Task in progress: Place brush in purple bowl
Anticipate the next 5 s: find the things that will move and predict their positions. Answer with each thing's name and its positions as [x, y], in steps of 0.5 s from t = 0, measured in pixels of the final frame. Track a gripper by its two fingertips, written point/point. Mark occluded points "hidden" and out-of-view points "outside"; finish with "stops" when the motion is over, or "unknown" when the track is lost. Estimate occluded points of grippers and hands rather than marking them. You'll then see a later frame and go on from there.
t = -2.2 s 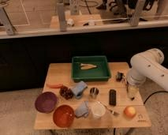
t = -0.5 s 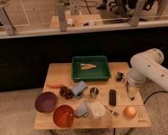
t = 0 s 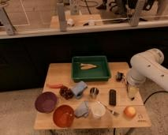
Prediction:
robot's right gripper: [130, 97]/[125, 78] [131, 97]/[126, 78] [132, 91]/[130, 74] [129, 86]/[130, 71] [129, 85]/[133, 71] [126, 84]/[131, 71] [122, 85]/[128, 73] [121, 86]/[127, 74] [122, 86]/[128, 74] [123, 87]/[129, 76] [123, 87]/[127, 79]

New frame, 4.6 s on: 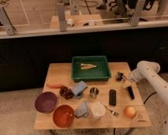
black-handled dish brush: [125, 85] [125, 86] [125, 85] [125, 81] [122, 75] [112, 73] [108, 73] [106, 72] [95, 69] [84, 67] [77, 67]
robot's right gripper: [123, 87]/[129, 76] [123, 86]/[127, 80] [124, 83]/[124, 82] [123, 78]/[123, 77] [122, 71]/[122, 70] [109, 68]/[109, 67] [105, 68]/[105, 67] [105, 68]/[105, 67] [94, 65]/[94, 64] [75, 63]/[74, 62] [74, 63]/[74, 62]

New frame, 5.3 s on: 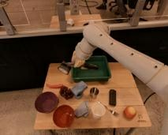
black-handled dish brush: [77, 67] [68, 76] [58, 85] [56, 90] [53, 95] [53, 95] [53, 95] [53, 96] [53, 96] [51, 97] [51, 97]
robot's right gripper: [74, 64]/[74, 62] [65, 73]/[64, 72] [56, 82]/[55, 81] [51, 91]/[50, 90] [48, 94]/[47, 93] [47, 95]/[47, 94] [48, 96]/[47, 95] [48, 96]/[48, 96] [48, 97]/[47, 96] [46, 98]/[45, 97] [50, 101]/[42, 95]

